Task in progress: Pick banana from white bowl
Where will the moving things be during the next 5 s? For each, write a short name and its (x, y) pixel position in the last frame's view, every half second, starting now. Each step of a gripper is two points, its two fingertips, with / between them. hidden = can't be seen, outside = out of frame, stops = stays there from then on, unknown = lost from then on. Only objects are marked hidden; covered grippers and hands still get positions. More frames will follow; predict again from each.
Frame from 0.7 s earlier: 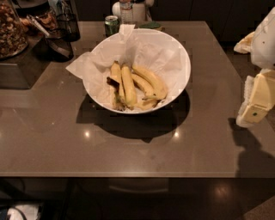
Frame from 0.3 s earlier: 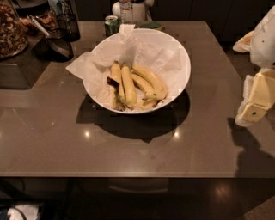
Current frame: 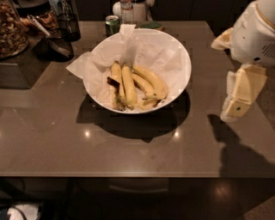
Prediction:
robot gripper: (212, 46)/(225, 119) (170, 47)/(194, 115) (145, 41)/(176, 107) (140, 40)/(170, 109) (133, 36)/(159, 107) (125, 30)/(146, 104) (116, 25)/(134, 100) (116, 40)/(127, 101) (116, 58)/(121, 90) (115, 72)/(118, 80) (116, 75)/(119, 86)

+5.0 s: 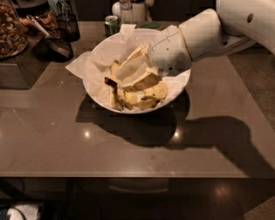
yellow banana pair with dark stem: (117, 85) (117, 85) (117, 85) (117, 85) (117, 85) (117, 85) (117, 85) (118, 84) (118, 82) (120, 71) (122, 43)
robot gripper: (116, 75)/(119, 86) (122, 39)/(137, 97) (121, 34)/(137, 99) (116, 43)/(128, 98) (115, 56)/(125, 104) (113, 67)/(122, 108) (106, 73)/(114, 103) (110, 77)/(112, 91) (111, 74)/(112, 82) (108, 58)/(109, 66) (101, 24)/(102, 33)

